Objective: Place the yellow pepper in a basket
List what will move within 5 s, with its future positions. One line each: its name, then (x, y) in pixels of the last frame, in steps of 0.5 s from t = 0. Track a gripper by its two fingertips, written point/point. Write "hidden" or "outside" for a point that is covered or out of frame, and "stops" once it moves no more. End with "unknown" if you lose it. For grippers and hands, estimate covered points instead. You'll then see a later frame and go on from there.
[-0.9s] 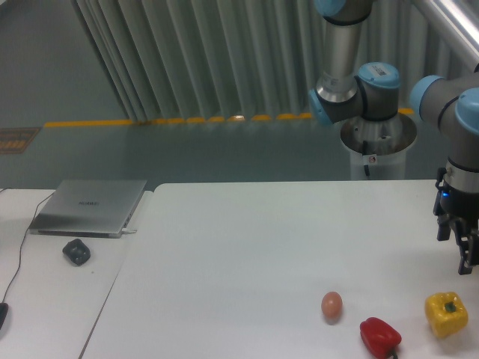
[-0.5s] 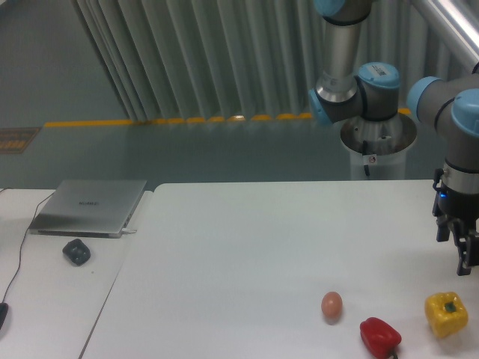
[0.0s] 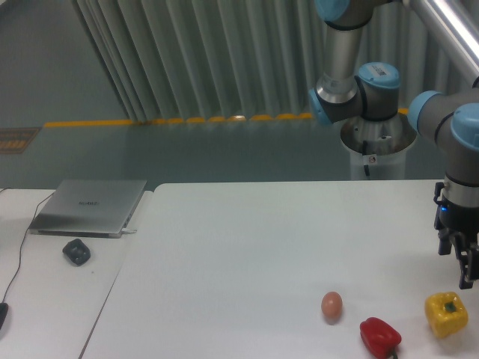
yellow bell pepper: (446, 315) (446, 315) (446, 315) (446, 315) (446, 315) (445, 315) (446, 309) (442, 287) (438, 253) (440, 233) hidden
gripper: (466, 287)/(445, 256) (473, 295)/(452, 263) (470, 307)/(449, 273) (467, 319)/(445, 285) (466, 326)/(445, 291) (458, 324)/(441, 298) (453, 315)/(446, 305) (451, 290)/(444, 281) (442, 254)/(437, 246) (455, 232)/(452, 223) (472, 225)/(469, 217)

